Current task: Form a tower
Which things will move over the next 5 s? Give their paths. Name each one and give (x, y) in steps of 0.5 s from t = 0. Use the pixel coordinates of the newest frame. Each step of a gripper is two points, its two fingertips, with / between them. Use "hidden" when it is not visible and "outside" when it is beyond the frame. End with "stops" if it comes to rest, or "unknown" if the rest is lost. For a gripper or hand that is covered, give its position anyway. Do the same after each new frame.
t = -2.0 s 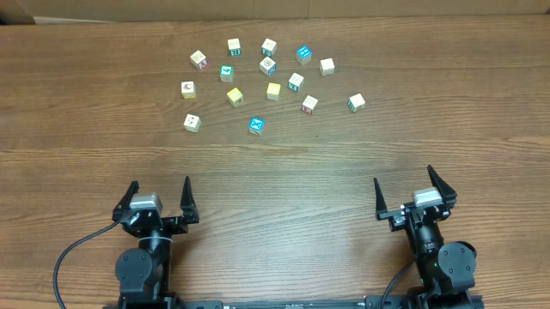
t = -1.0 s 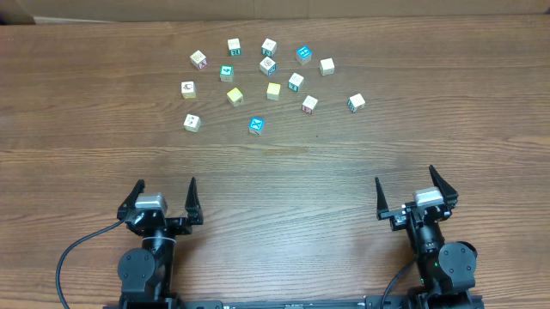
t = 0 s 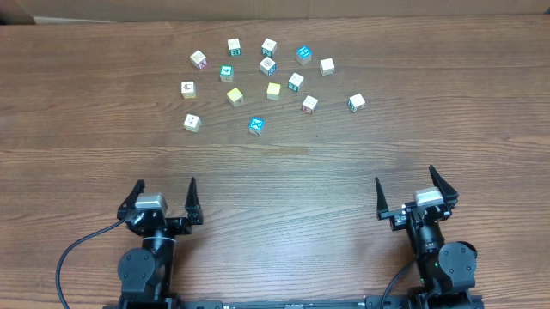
robot's right gripper: (380, 179)/(428, 167) (380, 179)/(428, 167) (380, 179)/(428, 167) (380, 179)/(428, 167) (380, 179)/(428, 167) (380, 179)/(428, 167) (379, 180)/(426, 167) (375, 180)/(422, 165) (374, 183)/(419, 170) (385, 182)/(435, 167) (399, 162)/(454, 146)

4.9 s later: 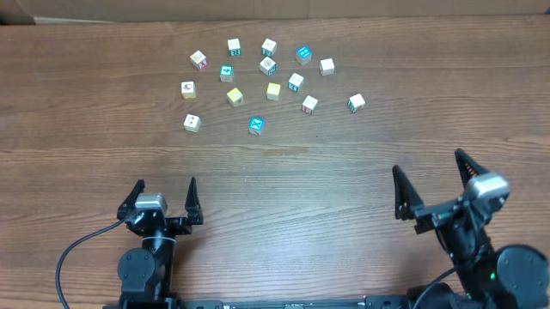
robot's right gripper: (397, 170)/(452, 154) (413, 85)/(478, 68) (370, 19)/(423, 9) (332, 51)/(371, 48) (308, 58)/(337, 58) (261, 94)/(289, 94) (245, 116)/(273, 118) (243, 110)/(278, 114) (248, 115)/(271, 119) (251, 123)/(273, 127) (254, 124)/(270, 128)

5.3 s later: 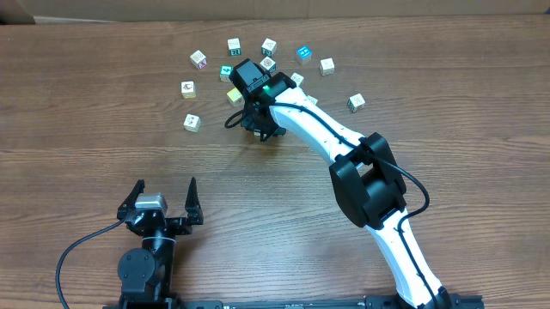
blue X letter block: (260, 128) (266, 137) (272, 144) (288, 144) (318, 139) (334, 132) (358, 124) (381, 124) (382, 131) (379, 138) (377, 145)
robot's right gripper: (257, 126)/(269, 129) (261, 130)/(270, 130) (272, 145)/(280, 146) (281, 143)/(290, 144) (323, 134)/(331, 135) (338, 130)/(346, 131) (350, 120)/(359, 121) (387, 112)/(396, 115) (377, 130)/(386, 131) (375, 143)/(384, 144) (369, 142)/(390, 145)

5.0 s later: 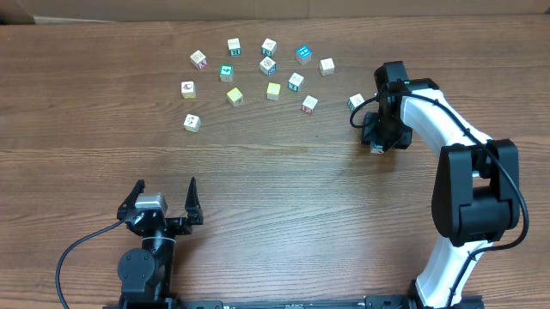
plain cream block: (327, 67) (327, 67) (327, 67) (327, 67) hidden hidden hidden hidden hidden (381, 109) (380, 131)
robot's right gripper: (369, 142)/(390, 145) (375, 86)/(394, 88) (362, 17)/(383, 19) (325, 52)/(344, 50) (322, 58)/(341, 55) (320, 67)/(338, 64) (323, 63)/(333, 61) (328, 57)/(335, 56) (378, 51)/(387, 51) (376, 104)/(384, 105) (377, 128)/(386, 129)

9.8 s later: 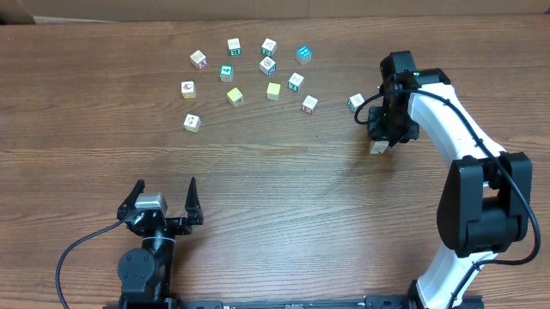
white block with teal side: (357, 103) (357, 103) (357, 103) (357, 103) (357, 103) (362, 100) (370, 95) (379, 89) (386, 111) (416, 126) (402, 134)
robot's right gripper: (378, 138)/(389, 139) (374, 137)/(393, 138) (370, 78)/(394, 80) (359, 90)/(380, 89) (352, 100)/(370, 98) (354, 100)/(367, 99) (357, 105)/(364, 104) (376, 85)/(385, 85) (382, 105)/(392, 105) (414, 119)/(423, 122) (400, 127)/(409, 129)

